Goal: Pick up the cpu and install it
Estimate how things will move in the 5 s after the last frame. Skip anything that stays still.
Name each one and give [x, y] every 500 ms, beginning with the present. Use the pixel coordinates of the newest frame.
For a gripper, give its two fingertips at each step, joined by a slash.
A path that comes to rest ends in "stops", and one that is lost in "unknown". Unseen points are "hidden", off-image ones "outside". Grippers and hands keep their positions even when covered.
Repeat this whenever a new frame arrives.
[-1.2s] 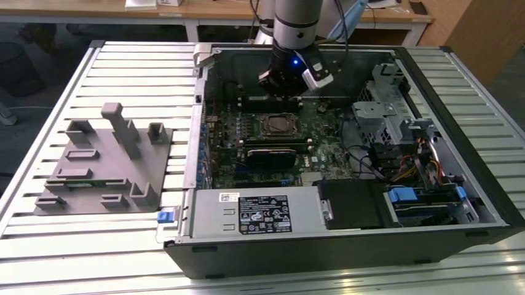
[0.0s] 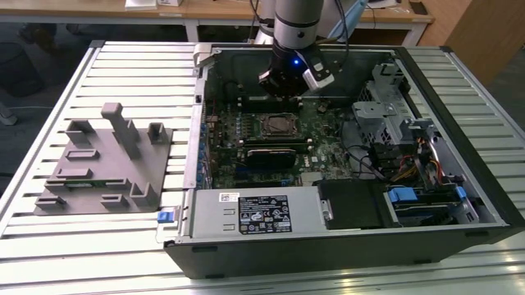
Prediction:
gripper: [283, 109]/[283, 109] [283, 110]/[283, 110] [283, 110]/[283, 110] [283, 111]/[283, 111] [284, 107]/[284, 107] [285, 107]/[284, 107] [286, 113]/[285, 113] [286, 116]/[285, 116] [286, 118]/[286, 118] [287, 123]/[286, 123] [287, 123]/[286, 123]

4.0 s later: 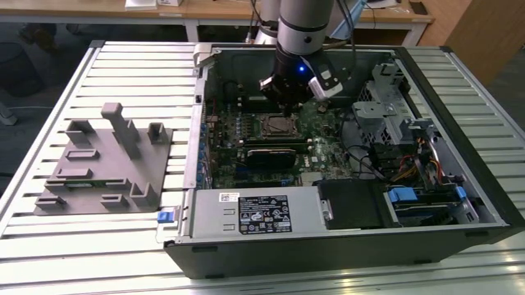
gripper: [286, 118]/[286, 118] [287, 123]/[286, 123] [287, 123]/[286, 123] [287, 123]/[286, 123] [287, 123]/[286, 123] [287, 121]/[287, 121] [287, 124]/[287, 124] [288, 126]/[287, 126] [287, 128]/[287, 128] [286, 131]/[285, 131] [280, 131]/[280, 131]

